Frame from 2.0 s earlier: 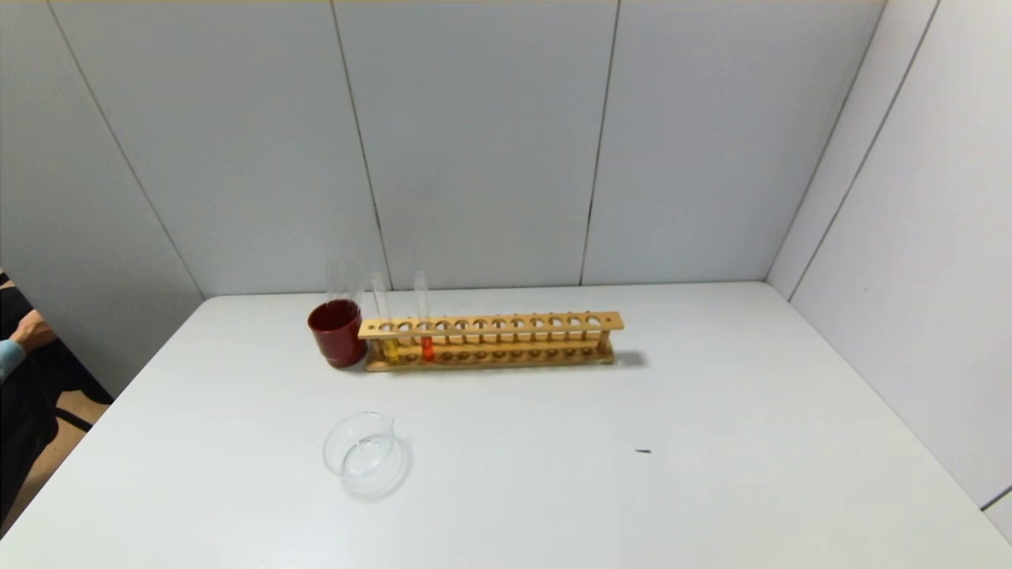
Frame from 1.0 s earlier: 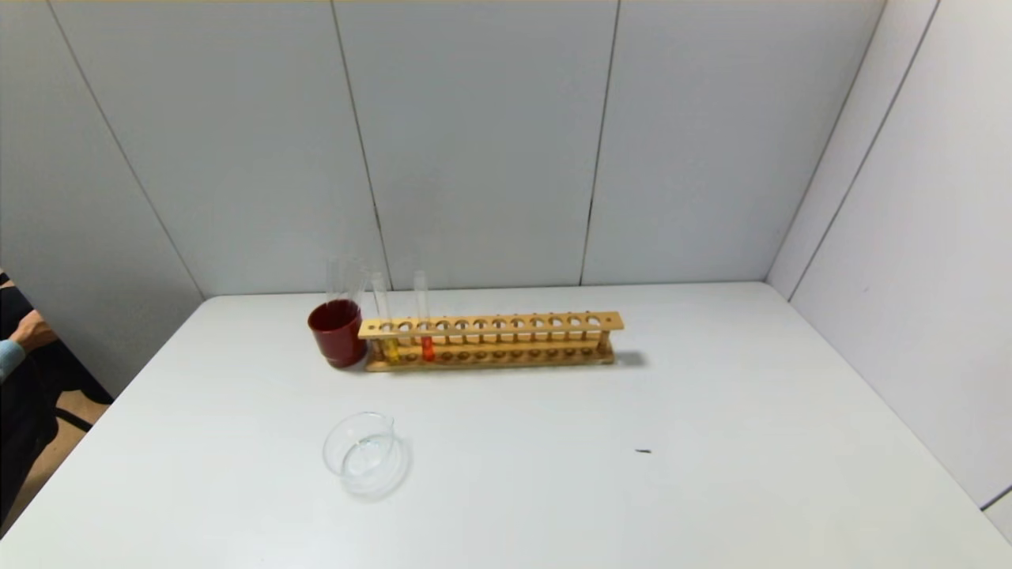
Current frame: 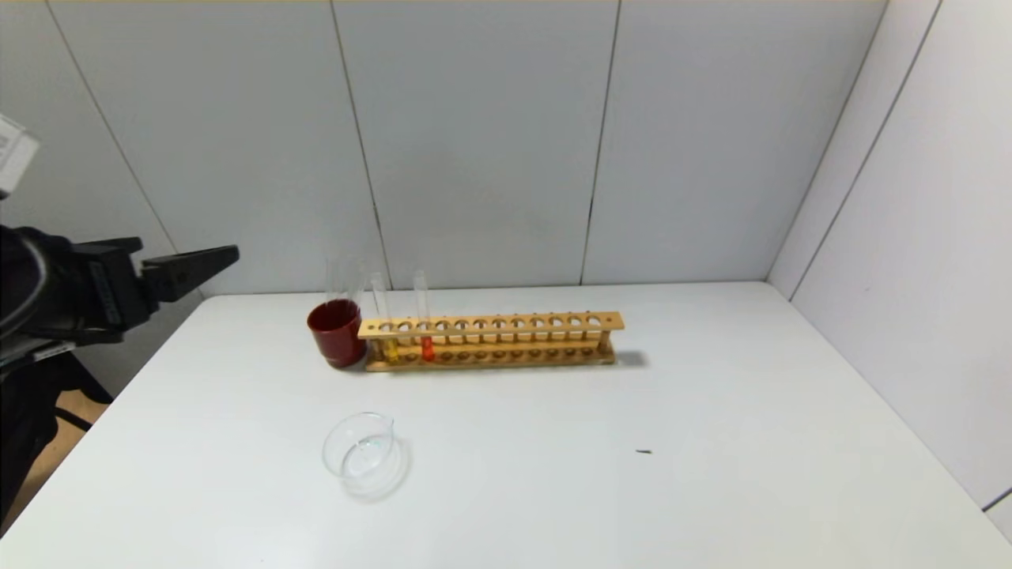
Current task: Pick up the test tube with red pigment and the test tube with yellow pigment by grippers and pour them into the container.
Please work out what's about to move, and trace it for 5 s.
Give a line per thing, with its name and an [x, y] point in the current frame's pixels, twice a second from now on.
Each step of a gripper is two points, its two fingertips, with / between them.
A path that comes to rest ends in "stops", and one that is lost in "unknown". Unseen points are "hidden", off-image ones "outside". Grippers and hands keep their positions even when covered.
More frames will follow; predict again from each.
test tube with yellow pigment: [384, 318] [384, 318] [384, 318] [384, 318] [384, 318] [384, 318] [383, 318] [363, 273] [343, 227] [310, 247] [275, 277]
robot's left gripper: [135, 250]/[222, 255] [264, 269]/[329, 270] [319, 290]/[376, 294] [339, 301]/[393, 305] [351, 304]/[404, 309] [360, 306]/[405, 310] [383, 309]/[393, 310] [381, 297]/[389, 298] [348, 226]/[358, 228] [293, 200]/[305, 202] [261, 260]/[274, 264]

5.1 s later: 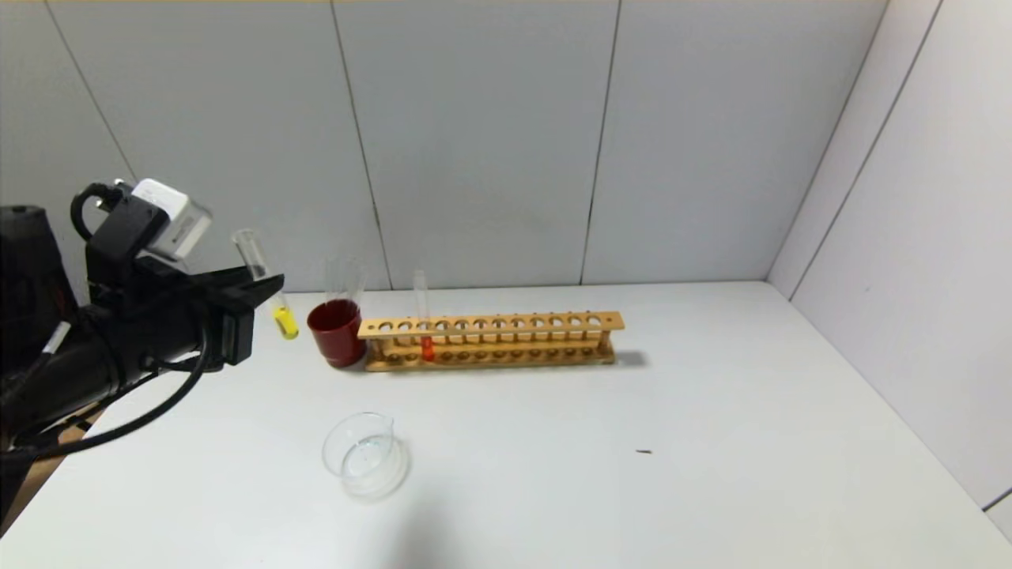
test tube with yellow pigment: [266, 284] [267, 321] [281, 357] [297, 376] [300, 367] [312, 364] [321, 365] [340, 361] [335, 354] [334, 340] [335, 330]
robot's left gripper: [264, 273]/[276, 278] [267, 314]/[275, 326] [283, 348]/[287, 361] [305, 375]/[305, 388] [307, 372]/[306, 383] [319, 367]/[318, 378] [328, 370]/[325, 380] [347, 368]/[344, 377] [342, 363]/[339, 372] [341, 346]/[338, 353] [343, 343]/[340, 351]

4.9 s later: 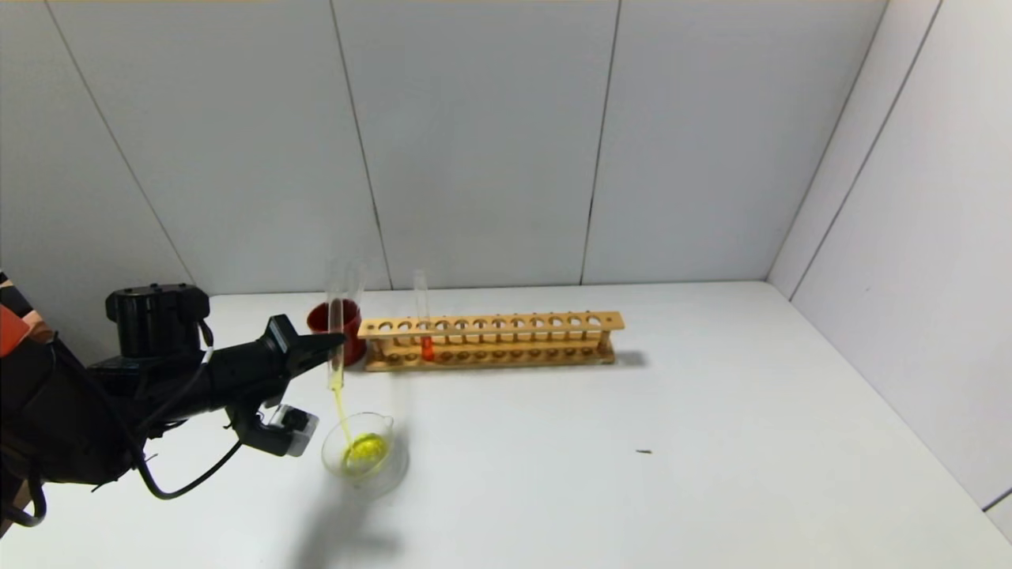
test tube with yellow pigment: [335, 332] [332, 321] [328, 311] [326, 303] [314, 314] [296, 329] hidden [258, 268] [281, 255] [296, 259] [305, 275]
robot's left gripper: [343, 346]/[339, 353] [341, 328]/[338, 335] [339, 319]/[337, 325] [331, 315]/[328, 321] [330, 314]/[327, 320] [299, 329]/[299, 339] [240, 284]/[249, 292] [257, 263]/[267, 266] [278, 249]/[287, 249] [295, 249]/[303, 249] [303, 267]/[311, 267]

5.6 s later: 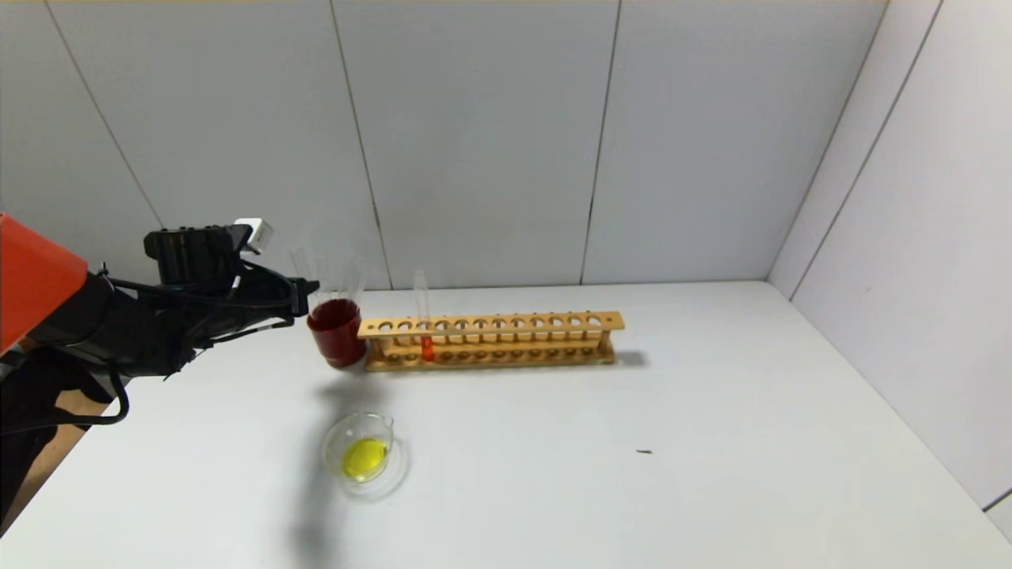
test tube with red pigment: [424, 316] [424, 316] [424, 316] [424, 316] [424, 316] [424, 316] [424, 316] [424, 316] [424, 316] [423, 309] [414, 273]
robot's left gripper: [309, 286]/[316, 286] [306, 286]/[327, 286] [288, 272]/[339, 275] [326, 258]/[381, 269] [376, 280]/[428, 296] [394, 281]/[443, 296] [402, 294]/[450, 309] [410, 300]/[448, 312] [432, 310]/[439, 313] [432, 307]/[439, 310] [423, 259]/[431, 262]

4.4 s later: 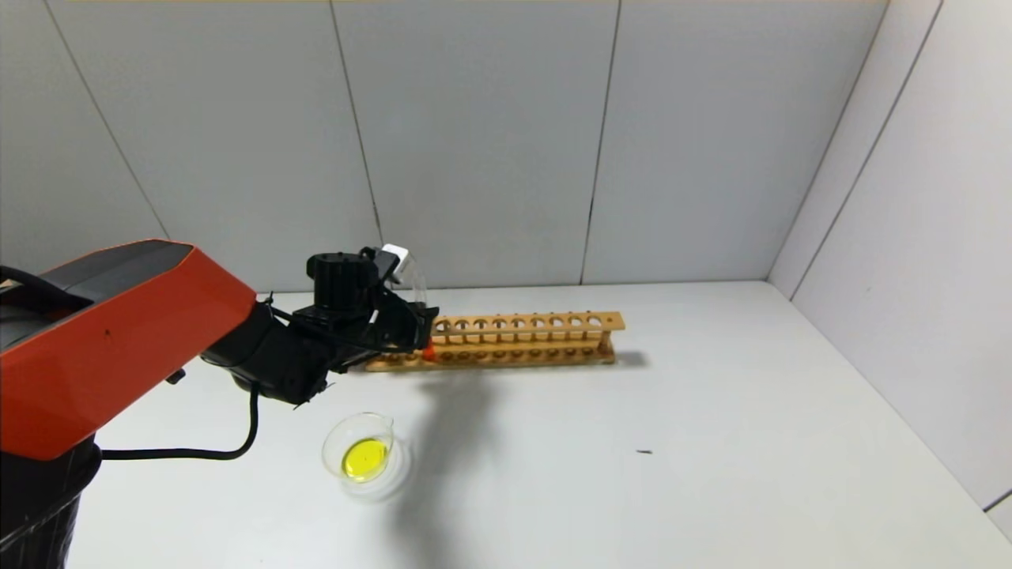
test tube with red pigment: [424, 316] [418, 282] [393, 233] [364, 285] [343, 331] [325, 370] [319, 375] [317, 374] stops
robot's left gripper: [432, 310]/[440, 313] [425, 270]/[433, 274] [403, 216]/[412, 221] [373, 283]/[381, 293] [349, 323]/[354, 335] [340, 364]/[341, 377] [337, 369]/[337, 382] [332, 363]/[331, 375] stops

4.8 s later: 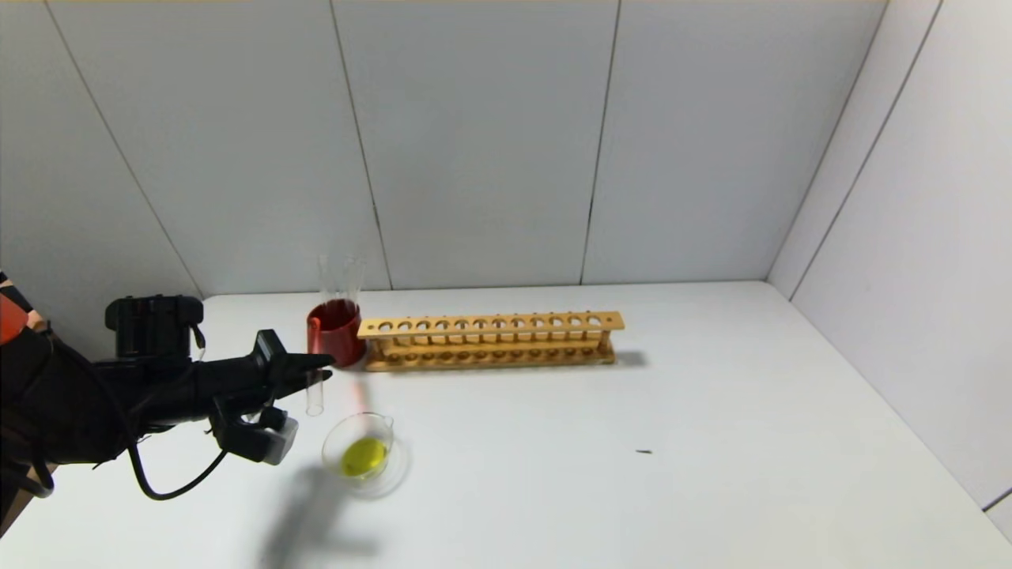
test tube with red pigment: [315, 367] [325, 364] [327, 357] [329, 351] [330, 334] [328, 327] [326, 324] [292, 327] [290, 297] [291, 265] [302, 263]
robot's left gripper: [332, 366]/[329, 376] [343, 366]/[340, 374] [344, 355]/[340, 363] [346, 352]/[342, 360] [348, 333]/[344, 339] [346, 328]/[342, 335] [343, 326]/[339, 333] [310, 324]/[309, 334] [294, 306]/[302, 316] [297, 258]/[307, 261] [305, 250]/[314, 251]

